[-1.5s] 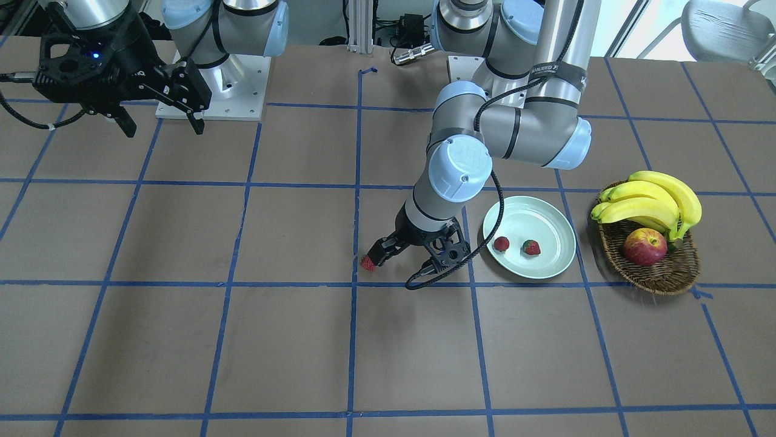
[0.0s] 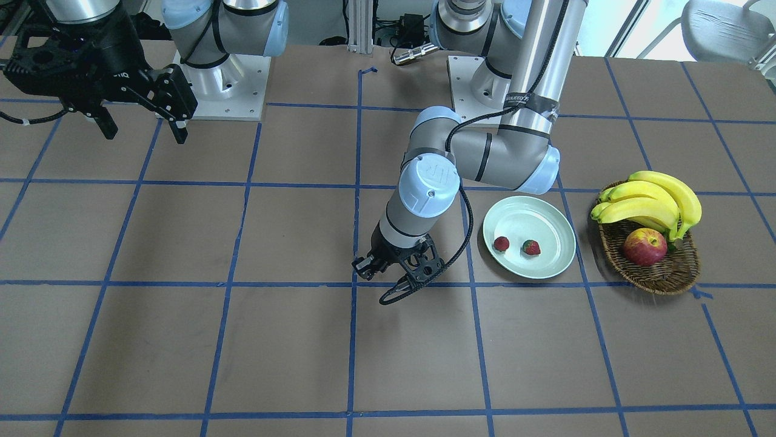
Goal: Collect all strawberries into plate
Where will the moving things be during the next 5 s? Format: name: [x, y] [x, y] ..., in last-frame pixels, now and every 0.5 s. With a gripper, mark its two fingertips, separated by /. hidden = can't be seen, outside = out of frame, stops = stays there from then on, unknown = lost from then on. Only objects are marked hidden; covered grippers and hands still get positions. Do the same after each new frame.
robot's left gripper: [383, 269]/[372, 275] [453, 257]/[441, 263] [523, 240]/[510, 244] [547, 232]/[534, 236] [554, 241]/[541, 245] [556, 247]/[544, 250] [556, 241]/[540, 244] [573, 239]/[533, 249] [573, 220]/[523, 227] [546, 176]/[490, 176] [541, 157]/[485, 155]
robot's right gripper: [183, 139]/[119, 134] [183, 138]/[120, 134] [185, 138]/[121, 133] [210, 137]/[146, 135] [215, 137]/[151, 136] [215, 137]/[151, 136] [210, 139]/[146, 138] [173, 147]/[110, 141] [181, 148]/[117, 144] stops

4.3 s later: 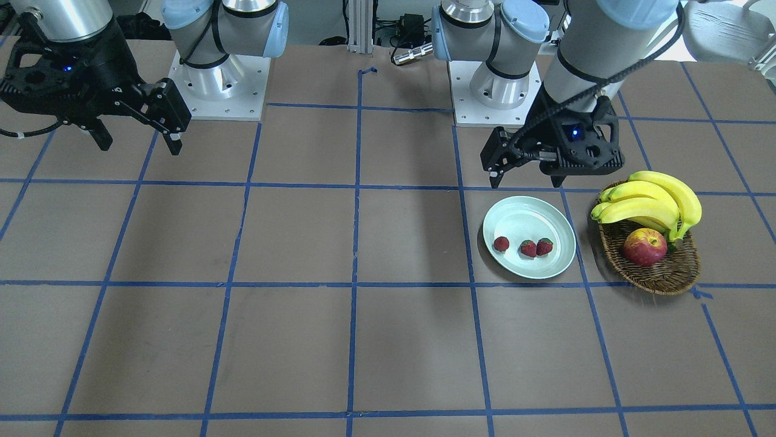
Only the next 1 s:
robot's left gripper: [553, 195]/[499, 197] [541, 164]/[485, 162] [548, 150]/[492, 150]

